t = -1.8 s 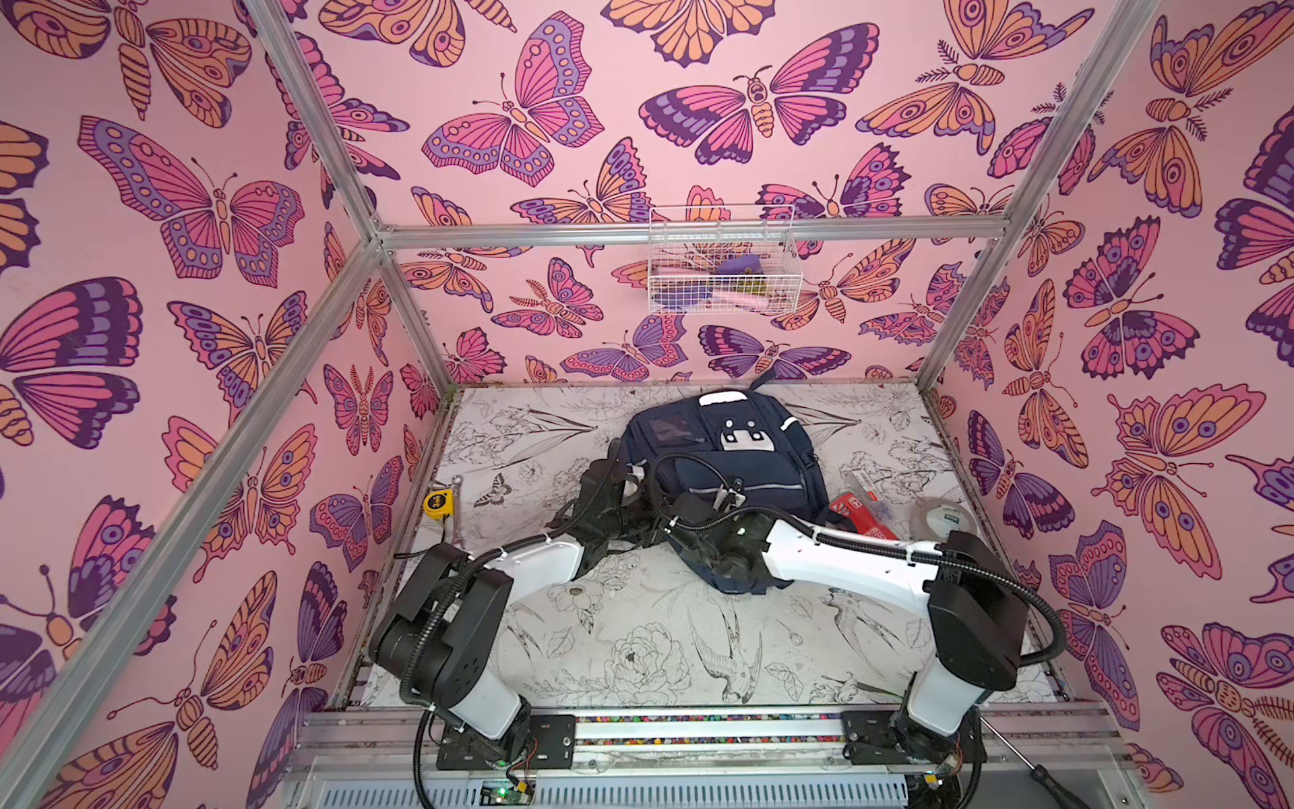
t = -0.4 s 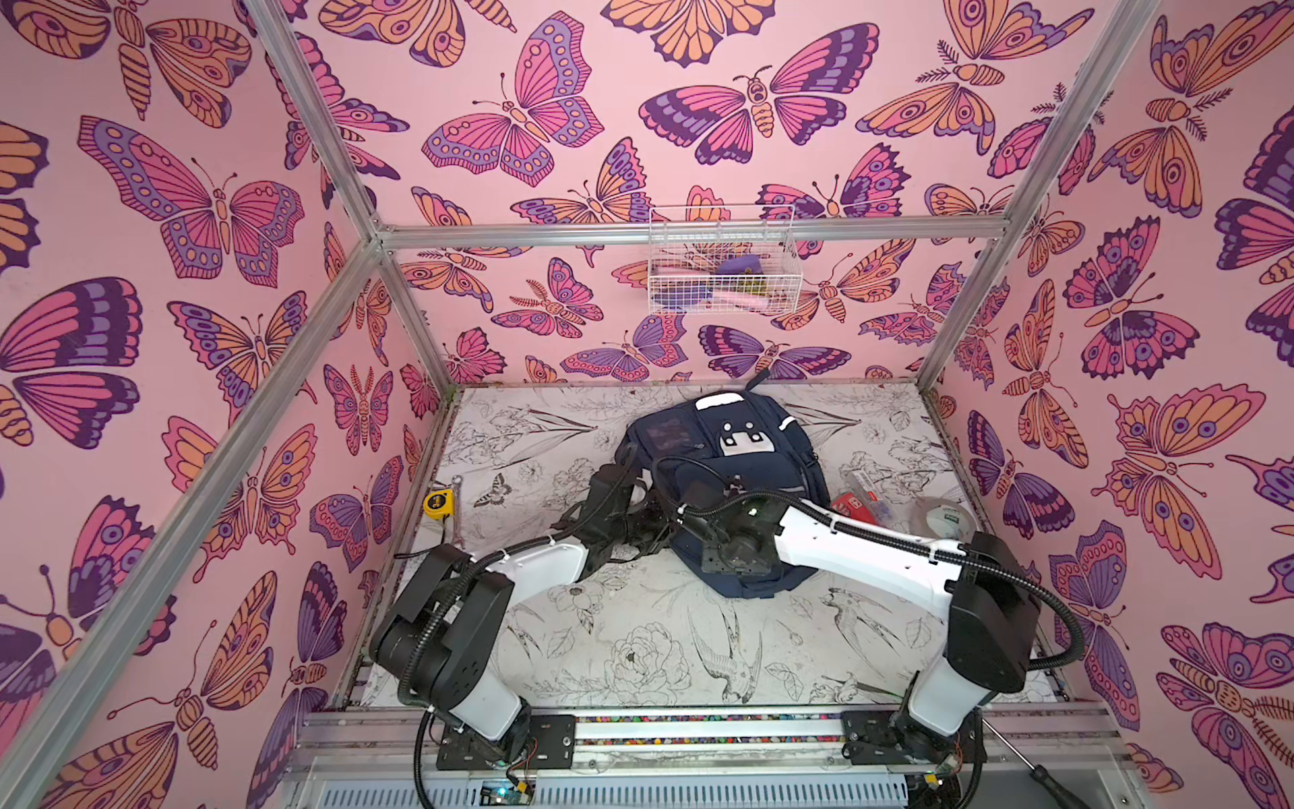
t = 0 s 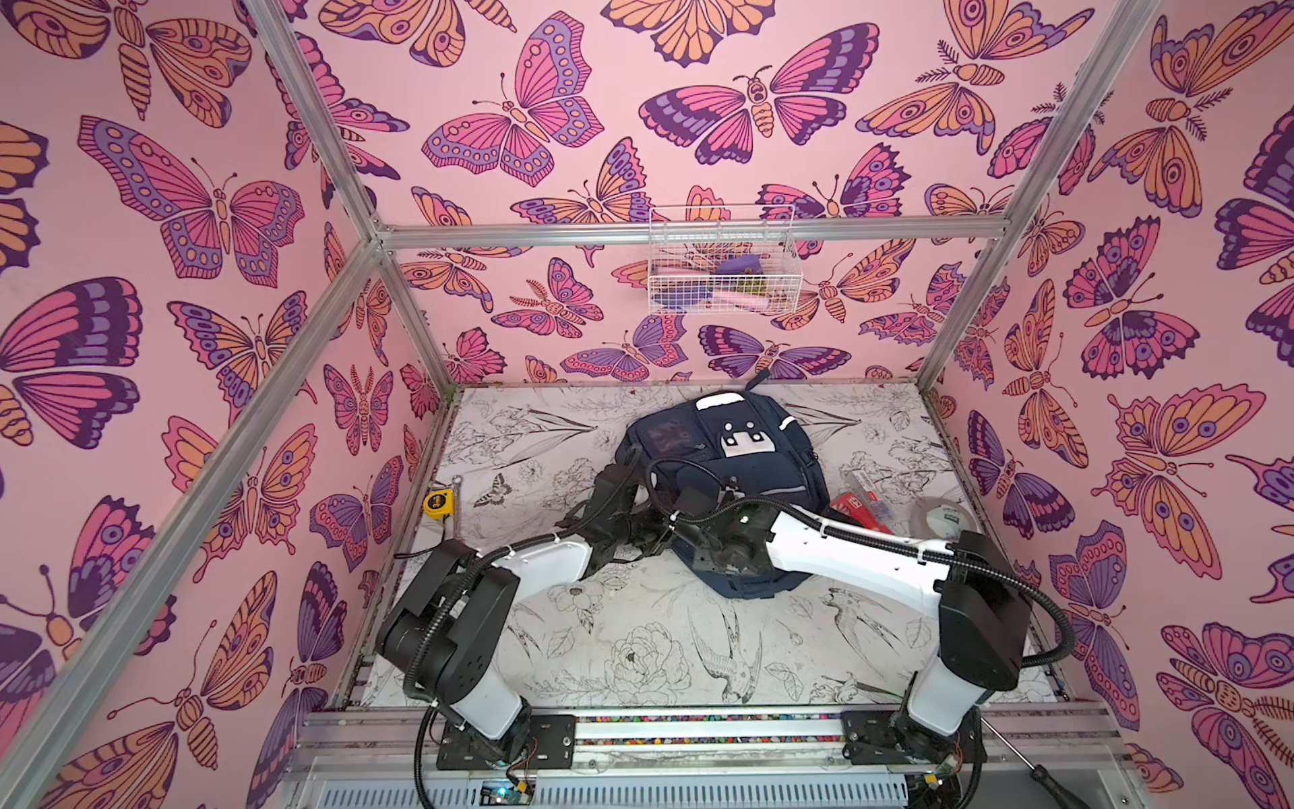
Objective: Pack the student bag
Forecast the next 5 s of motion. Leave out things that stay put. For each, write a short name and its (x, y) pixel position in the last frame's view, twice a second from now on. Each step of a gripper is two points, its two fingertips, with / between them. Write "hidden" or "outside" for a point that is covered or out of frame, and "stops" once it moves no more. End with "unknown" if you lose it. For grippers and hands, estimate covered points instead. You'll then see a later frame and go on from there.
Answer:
navy blue backpack: (728, 487) (730, 487) (732, 487) (734, 489) (724, 498) (700, 502) (687, 508) (677, 514) stops
robot's left gripper: (697, 522)/(698, 521) (701, 519)/(702, 519) (707, 521)/(707, 520) (705, 523)/(706, 523) (685, 526)/(686, 525) (644, 519)/(644, 519) (593, 522)/(611, 499) (645, 567)/(664, 543) (659, 573)/(673, 555) (662, 569)/(671, 556) (656, 561)/(657, 560)
robot's right gripper: (707, 552)/(738, 555) (720, 554)/(737, 556) (737, 555)/(743, 556) (739, 558)/(741, 558) (749, 570)/(752, 570) (765, 556)/(767, 556) (731, 570)/(733, 569) (695, 586)/(697, 585) (694, 582)/(696, 581) (692, 584)/(694, 583) (723, 569)/(725, 568)

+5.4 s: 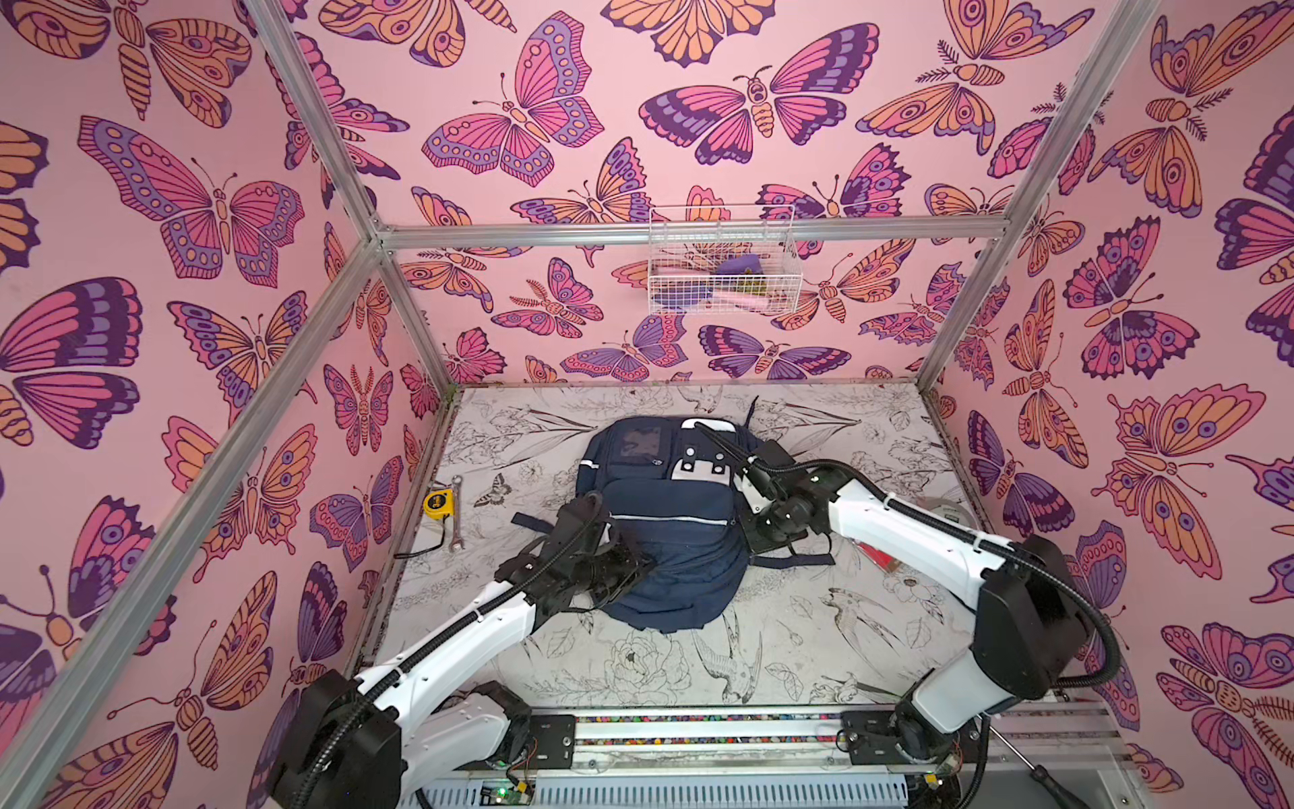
robot's left gripper: (652, 563)/(652, 562) (651, 559)/(652, 559) (651, 559)/(652, 559) (651, 561)/(652, 561) (647, 565)/(648, 565) (643, 580)/(654, 571) (637, 564)/(661, 542) (648, 557)/(658, 545) (653, 540)/(653, 540) (658, 524)/(658, 523) (659, 518)/(659, 517)
robot's right gripper: (751, 541)/(753, 540) (753, 516)/(755, 515) (751, 514)/(753, 514) (752, 506)/(754, 506) (751, 498)/(756, 497) (776, 498)/(799, 495) (727, 538)/(749, 537) (717, 530)/(739, 533) (732, 496)/(752, 499) (717, 497)/(735, 503) (719, 514)/(733, 519)

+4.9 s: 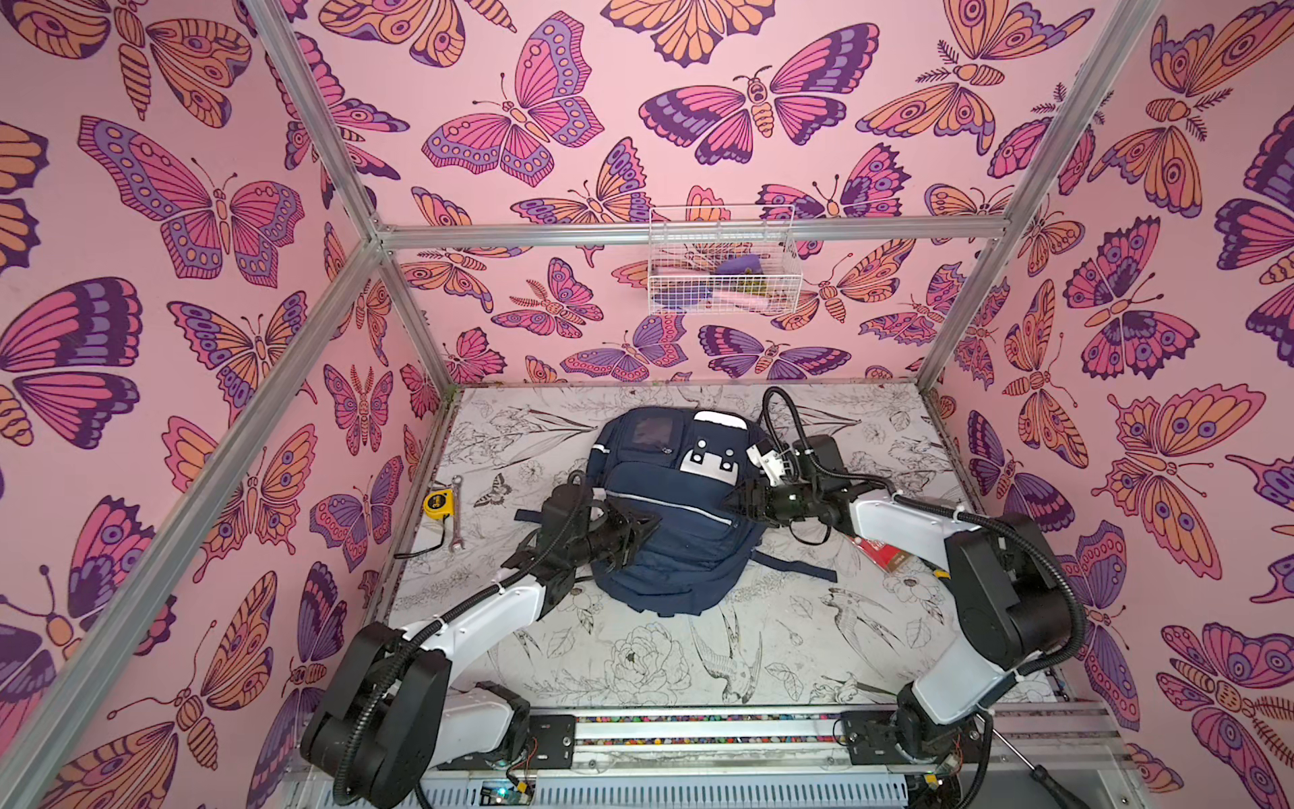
robot's right gripper: (717, 506)/(732, 512) (714, 533)/(729, 535) (705, 537)/(726, 535) (704, 571)/(716, 571) (708, 574)/(729, 568) (716, 567)/(734, 558) (710, 559)/(718, 553) (726, 553)/(727, 553) (713, 566)/(734, 553) (718, 557)/(722, 554) (724, 557)/(726, 556)

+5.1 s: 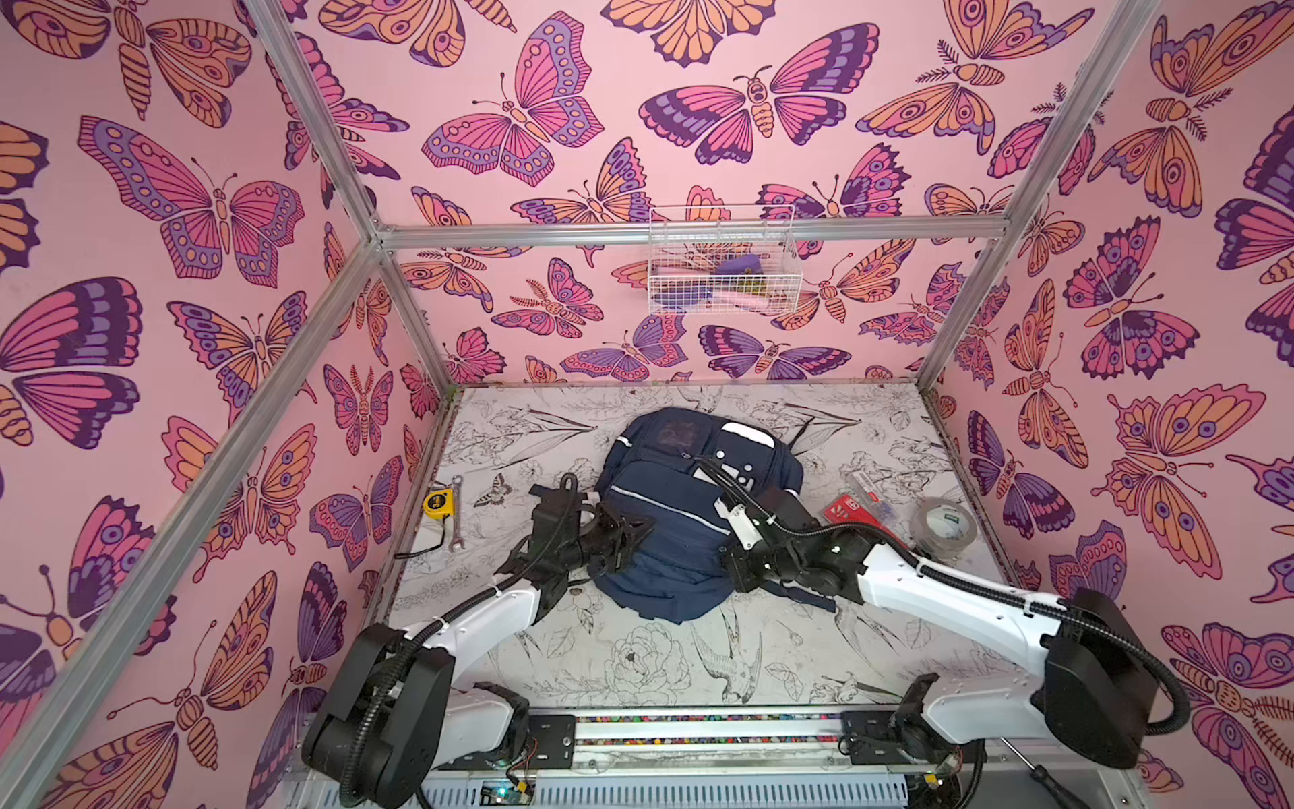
robot's left gripper: (652, 521)/(652, 521) (648, 527)/(649, 523) (600, 506)/(613, 482) (626, 515)/(631, 506) (630, 512)/(632, 509) (625, 525)/(627, 521) (617, 526)/(632, 506) (650, 530)/(658, 519) (658, 518)/(659, 517) (646, 513)/(646, 512) (645, 528)/(646, 527)
robot's right gripper: (721, 563)/(722, 562) (669, 567)/(671, 566) (699, 569)/(701, 569) (699, 573)/(700, 573) (674, 568)/(676, 568) (646, 546)/(648, 545) (682, 558)/(684, 558) (684, 565)/(685, 564) (671, 570)/(672, 569) (645, 565)/(647, 565) (660, 565)/(686, 560)

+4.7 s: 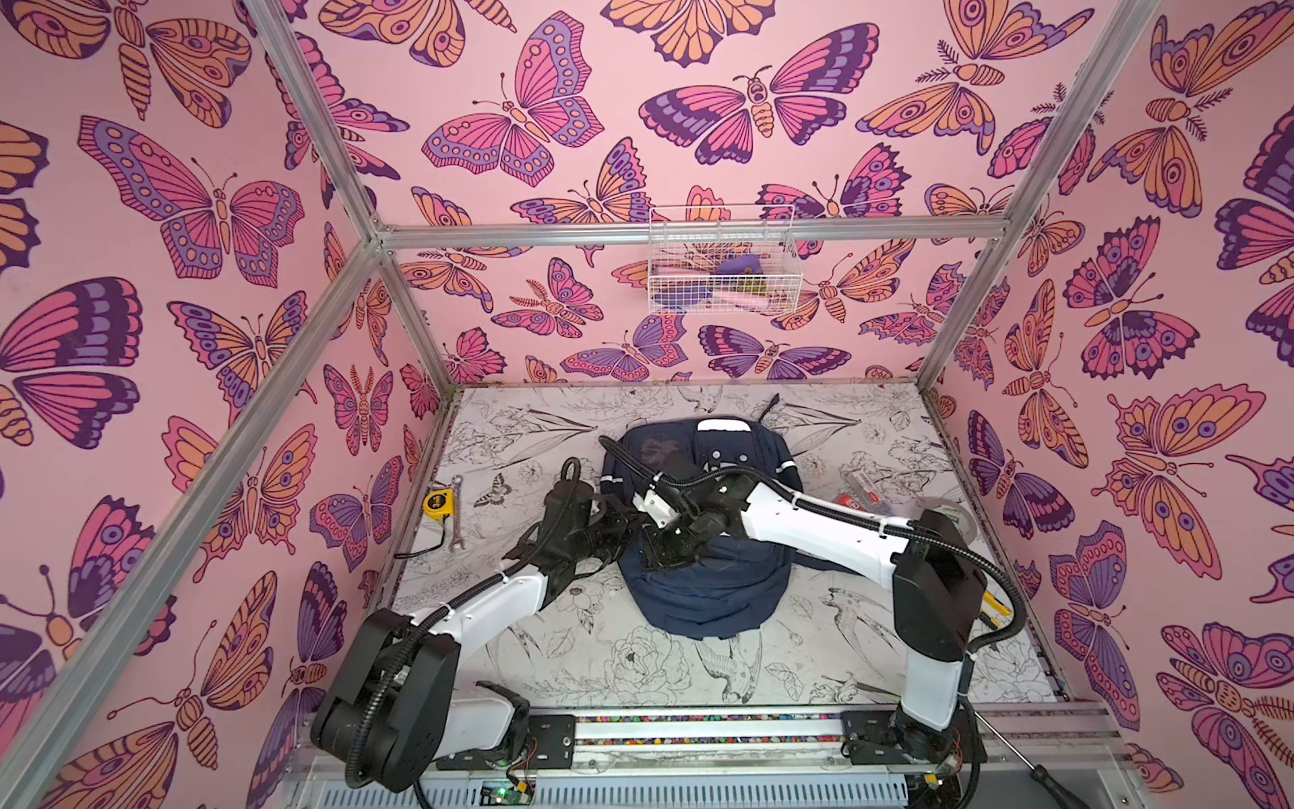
clear plastic stationery case: (869, 502) (869, 502) (869, 502) hidden (869, 502) (869, 502) (869, 503) (867, 509) (859, 518) (844, 519) (794, 537)
robot's left gripper: (645, 516)/(646, 515) (644, 537)/(646, 534) (666, 516)/(694, 516) (689, 553)/(722, 584) (689, 538)/(689, 539) (676, 525)/(677, 526) (677, 525)/(678, 525) (677, 524)/(678, 525) (678, 524)/(679, 525) (667, 509)/(702, 519) (709, 531)/(748, 541)
robot's right gripper: (642, 568)/(652, 566) (699, 562)/(728, 560) (755, 538)/(784, 547) (819, 529)/(845, 546) (847, 531)/(875, 551) (852, 491)/(889, 506) (848, 476)/(882, 483) (848, 480)/(878, 485) (853, 490)/(869, 493) (852, 482)/(872, 488) (766, 487)/(786, 490)

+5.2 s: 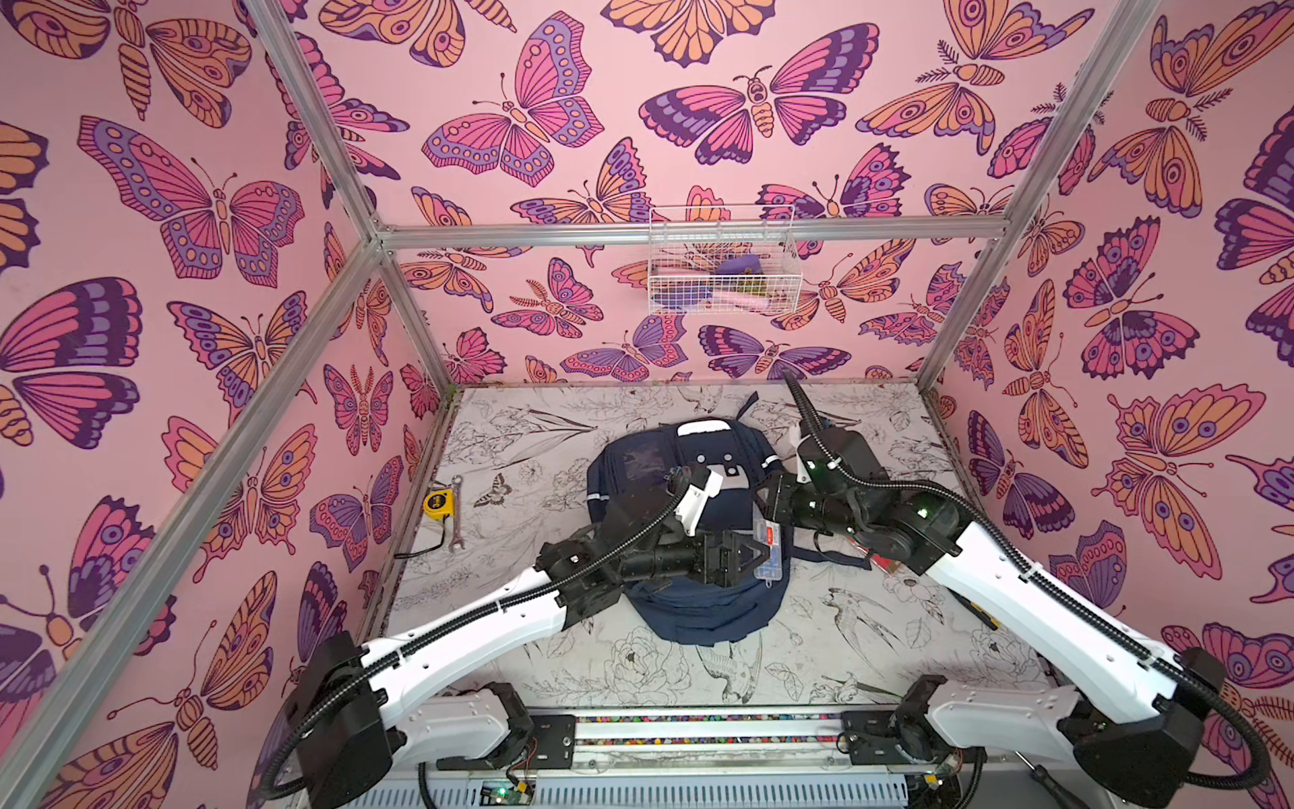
clear plastic stationery case: (768, 550) (764, 541) (755, 532) (724, 513) (726, 527) (727, 532) (730, 530) (774, 530) (819, 536) (782, 544) (760, 548)
robot's left gripper: (732, 540)/(768, 551) (764, 550)/(778, 552) (759, 539)/(764, 539) (730, 544)/(733, 544) (728, 557)/(730, 556) (730, 560)/(731, 559) (721, 552)/(731, 549) (672, 530)/(717, 549) (686, 544)/(714, 575) (692, 526)/(693, 527) (689, 523)/(690, 524)
robot's right gripper: (753, 492)/(773, 497) (757, 485)/(777, 491) (753, 476)/(786, 485) (752, 488)/(759, 491) (759, 494)/(756, 491) (749, 501)/(748, 501) (750, 503)/(751, 503) (793, 498)/(799, 500) (838, 522)/(845, 527) (823, 537)/(827, 543) (773, 527)/(777, 533)

